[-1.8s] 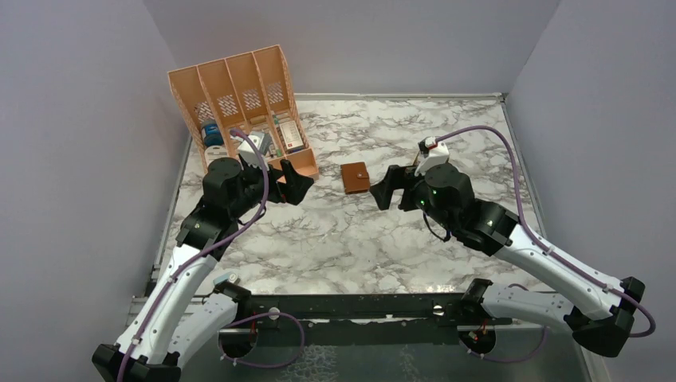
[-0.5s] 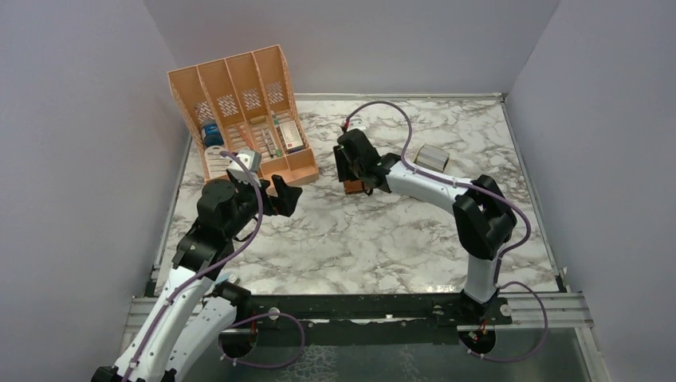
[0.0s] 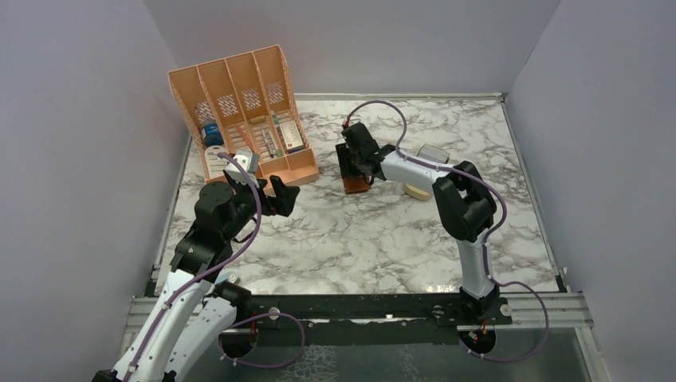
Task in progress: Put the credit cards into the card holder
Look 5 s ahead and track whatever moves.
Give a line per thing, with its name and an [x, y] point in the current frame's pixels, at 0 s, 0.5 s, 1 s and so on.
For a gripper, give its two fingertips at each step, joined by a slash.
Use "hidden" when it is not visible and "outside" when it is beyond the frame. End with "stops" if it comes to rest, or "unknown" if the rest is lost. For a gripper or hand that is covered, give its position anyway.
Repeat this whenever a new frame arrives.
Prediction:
brown leather card holder: [355, 177] [359, 194] [362, 214] [366, 228] [369, 231] [369, 230] [368, 229] [366, 228] [354, 226] [344, 226] [339, 229]
robot's left gripper: [267, 180]/[298, 186] [263, 180]/[294, 184] [259, 180]/[290, 183] [259, 180]/[289, 182] [259, 182]/[290, 184] [259, 182]/[290, 185] [261, 183]/[290, 185] [278, 195]/[299, 194] [309, 214]/[324, 209] [322, 218]/[334, 211] [328, 220]/[334, 216]
robot's right gripper: [343, 172]/[357, 169] [346, 188]/[357, 184] [352, 216]/[361, 212] [361, 228]/[370, 224] [365, 223]/[375, 221] [368, 230]/[377, 229] [374, 228]/[377, 228] [373, 227]/[374, 227] [361, 224]/[362, 224] [350, 225]/[352, 224] [346, 227]/[347, 226]

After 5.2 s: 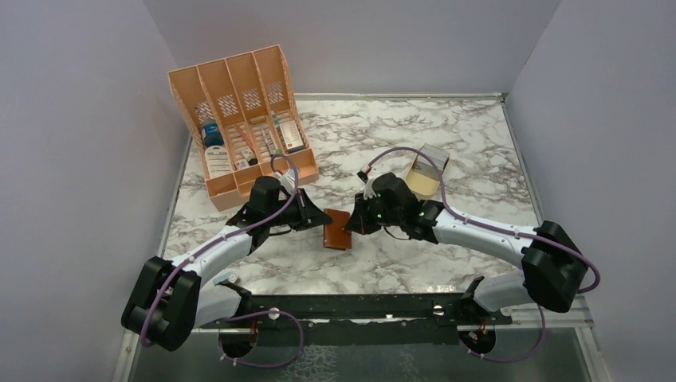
brown leather card holder: [337, 229] [343, 236] [343, 240] [335, 239] [326, 238] [328, 239] [328, 243] stops
robot's left gripper: [330, 219]/[331, 219] [329, 223]/[329, 222] [316, 231]/[330, 226] [310, 228]/[325, 222] [304, 225]/[320, 220] [304, 226]/[321, 221] [299, 215]/[317, 210] [301, 223]/[318, 218] [308, 222]/[323, 217] [307, 224]/[322, 219] [309, 232]/[321, 227]
robot's right gripper: [346, 226]/[347, 226] [354, 227]/[355, 227] [355, 233]/[356, 232] [341, 230]/[342, 230] [332, 228]/[333, 227] [351, 237]/[352, 237] [330, 229]/[331, 229] [343, 234]/[345, 234] [334, 228]/[335, 228] [342, 229]/[343, 228] [365, 232]/[366, 232]

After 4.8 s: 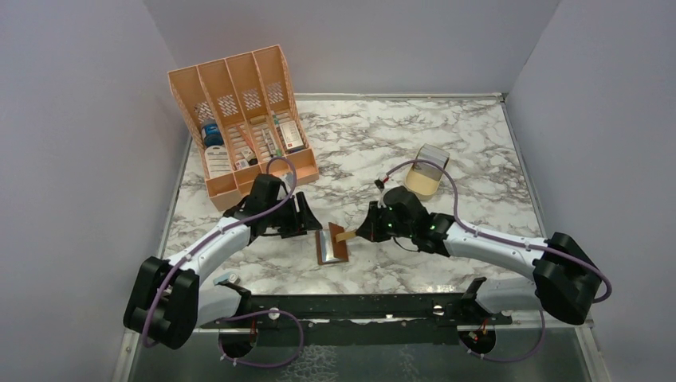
robot's left gripper: [308, 231]/[321, 226] [309, 235]/[321, 230] [312, 236]/[324, 231] [322, 234]/[327, 232] [327, 232]/[327, 232] [328, 232]/[328, 232] [328, 233]/[328, 233] [328, 232]/[328, 232] [328, 232]/[329, 232] stops
robot's right gripper: [358, 232]/[359, 231] [371, 233]/[372, 233] [377, 236]/[378, 236] [377, 236]/[378, 236] [371, 235]/[375, 234] [342, 236]/[349, 235] [340, 250]/[350, 248] [332, 250]/[346, 250] [330, 246]/[345, 245] [338, 243]/[356, 242] [346, 239]/[365, 236]

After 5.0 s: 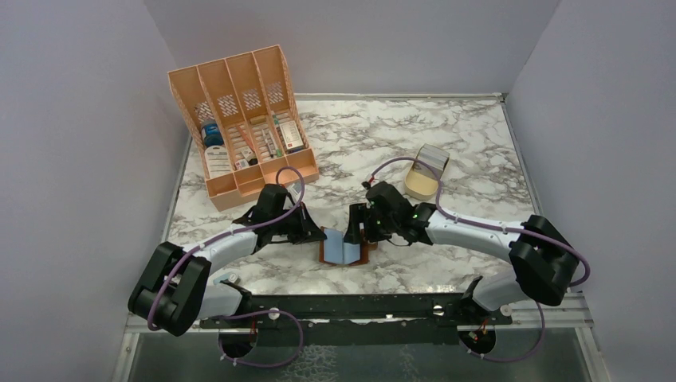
robot's right gripper: [346, 239]/[365, 236] [342, 234]/[355, 232] [345, 244]/[353, 243] [354, 247]/[360, 247] [347, 241]/[353, 240] [341, 232]/[346, 230] [356, 245]/[362, 244] [352, 236]/[358, 234] [357, 180]/[365, 174] [401, 149]/[416, 139] [419, 153]/[431, 142]

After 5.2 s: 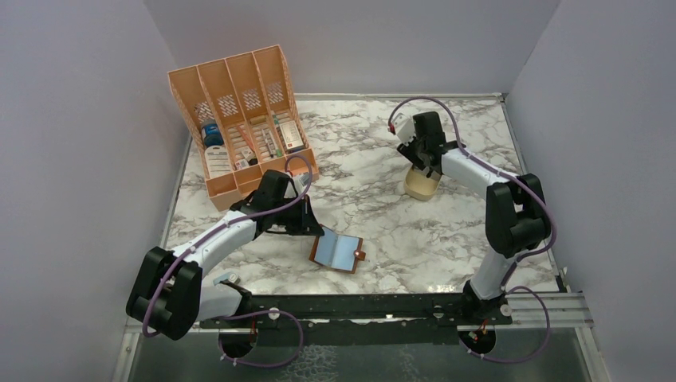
brown leather card holder: [337, 250] [337, 250] [337, 250] [337, 250] [337, 250] [337, 249] [341, 244] [346, 240] [346, 242] stops
gray credit card: hidden hidden hidden hidden hidden hidden [421, 163] [394, 172] [371, 213] [355, 241] [357, 244]
robot's right gripper: [420, 158]/[431, 146] [419, 164]/[431, 149] [426, 166]/[435, 155] [428, 162]/[434, 155] [429, 160]/[432, 157] [428, 156]/[429, 155] [420, 148]/[421, 147] [393, 177]/[394, 177] [379, 214]/[380, 215] [361, 236]/[362, 236] [364, 240]/[365, 240]

